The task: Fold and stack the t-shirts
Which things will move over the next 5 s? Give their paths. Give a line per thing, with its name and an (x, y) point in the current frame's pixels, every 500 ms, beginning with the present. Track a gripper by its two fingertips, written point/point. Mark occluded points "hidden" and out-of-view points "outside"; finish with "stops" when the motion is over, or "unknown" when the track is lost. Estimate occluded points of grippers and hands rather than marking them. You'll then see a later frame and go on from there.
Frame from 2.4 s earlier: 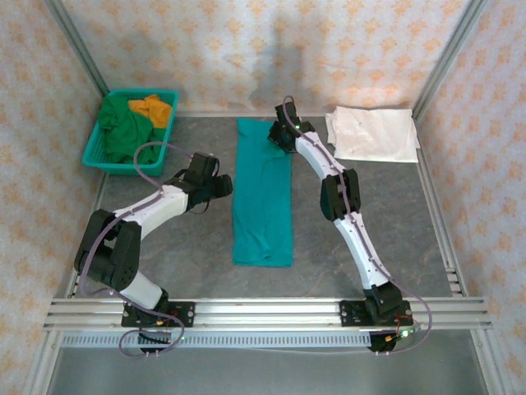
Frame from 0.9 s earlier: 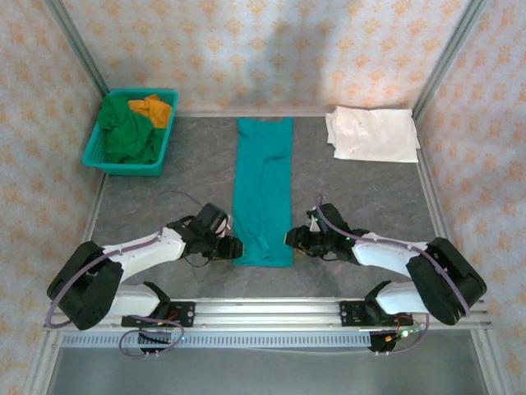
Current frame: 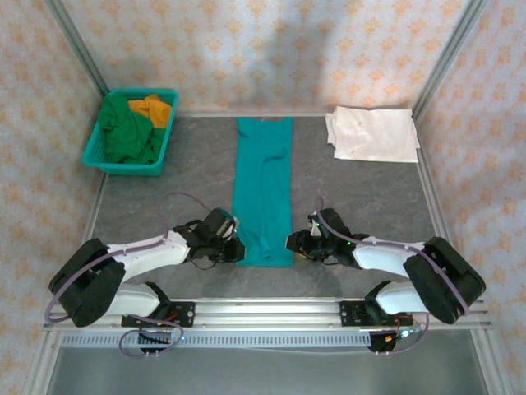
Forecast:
teal t-shirt: (263, 193) (262, 194) (262, 195) (261, 195) (261, 188) (261, 175) (261, 171) stops
robot's left gripper: (239, 255)/(243, 255) (235, 257)/(235, 257) (234, 255)/(234, 255) (228, 262)/(228, 262) (230, 236)/(230, 236) (230, 201)/(230, 201) (231, 175)/(231, 175) (219, 175)/(230, 175) (238, 184)/(244, 184) (241, 151)/(248, 152) (232, 161)/(240, 161)
robot's right gripper: (287, 245)/(294, 249) (283, 255)/(291, 259) (284, 257)/(284, 257) (285, 260)/(285, 260) (283, 233)/(283, 233) (286, 203)/(286, 203) (283, 179)/(283, 179) (291, 169)/(298, 173) (281, 191)/(284, 192) (281, 164)/(284, 165) (279, 171)/(281, 172)

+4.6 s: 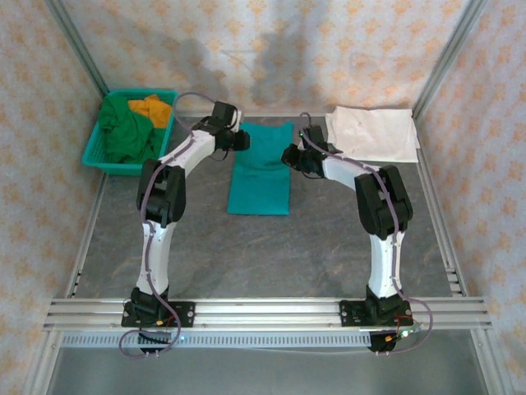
robot's left gripper: (239, 144)/(246, 143) (238, 167)/(246, 167) (246, 156)/(253, 156) (226, 175)/(237, 173) (226, 210)/(236, 208) (232, 208)/(240, 206) (225, 205)/(233, 203) (228, 205)/(235, 204) (234, 203)/(235, 203) (240, 203)/(240, 203) (238, 200)/(238, 200)
robot's right gripper: (283, 158)/(286, 159) (274, 177)/(276, 178) (273, 170)/(275, 170) (284, 174)/(290, 177) (280, 204)/(288, 210) (277, 200)/(284, 206) (283, 200)/(290, 205) (283, 202)/(289, 208) (283, 206)/(290, 212) (279, 202)/(286, 208) (284, 197)/(291, 204)

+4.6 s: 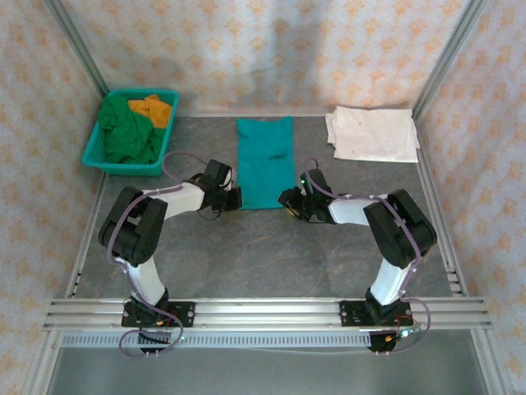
teal t-shirt: (266, 164) (265, 163) (265, 163) (266, 176) (265, 200) (265, 196) (266, 186) (266, 178) (267, 170) (267, 171) (265, 185)
robot's left gripper: (240, 203)/(240, 203) (238, 199)/(238, 199) (237, 200)/(237, 200) (233, 208)/(233, 208) (228, 238)/(228, 238) (230, 186)/(230, 186) (229, 174)/(229, 174) (230, 147)/(235, 147) (227, 163)/(238, 162) (248, 171)/(255, 169) (242, 188)/(250, 187)
robot's right gripper: (280, 201)/(287, 207) (285, 196)/(291, 203) (288, 195)/(293, 202) (292, 209)/(292, 209) (296, 233)/(297, 233) (300, 189)/(300, 189) (295, 170)/(295, 170) (291, 138)/(295, 142) (287, 152)/(291, 155) (275, 169)/(277, 170) (275, 190)/(276, 191)

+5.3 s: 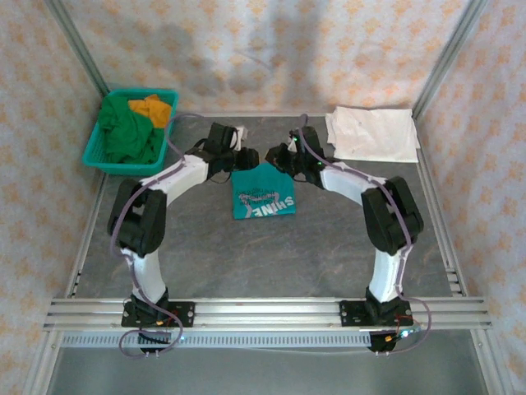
teal t-shirt: (263, 190) (261, 186) (261, 186) (261, 185) (260, 184) (273, 171) (299, 157) (328, 148) (358, 139) (370, 136) (370, 137)
robot's left gripper: (248, 161)/(257, 160) (237, 158)/(245, 156) (244, 174)/(253, 174) (234, 199)/(243, 198) (234, 197)/(243, 196) (224, 188)/(239, 186) (211, 175)/(233, 175) (209, 182)/(232, 183) (208, 183)/(232, 184) (193, 179)/(223, 179) (187, 166)/(217, 171)
robot's right gripper: (266, 158)/(268, 159) (274, 163)/(277, 166) (285, 173)/(296, 179) (284, 184)/(296, 191) (279, 185)/(284, 188) (287, 175)/(287, 175) (321, 125)/(321, 125) (359, 112)/(359, 112) (379, 114)/(379, 114) (379, 119)/(404, 125) (353, 154)/(382, 161)

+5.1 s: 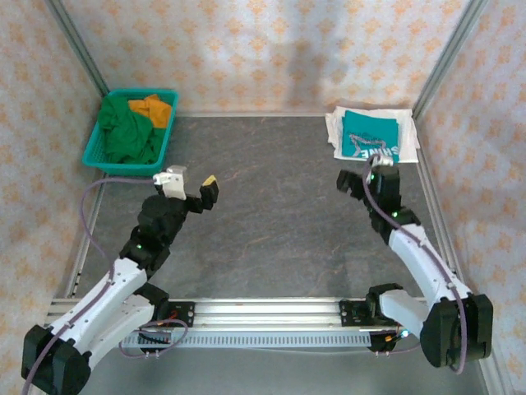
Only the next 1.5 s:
robot's left gripper: (181, 172)/(212, 177) (150, 189)/(181, 185) (160, 185)/(188, 182) (160, 184)/(188, 182)
robot's right gripper: (347, 173)/(375, 180) (364, 186)/(392, 196) (359, 184)/(385, 192) (359, 178)/(386, 187)

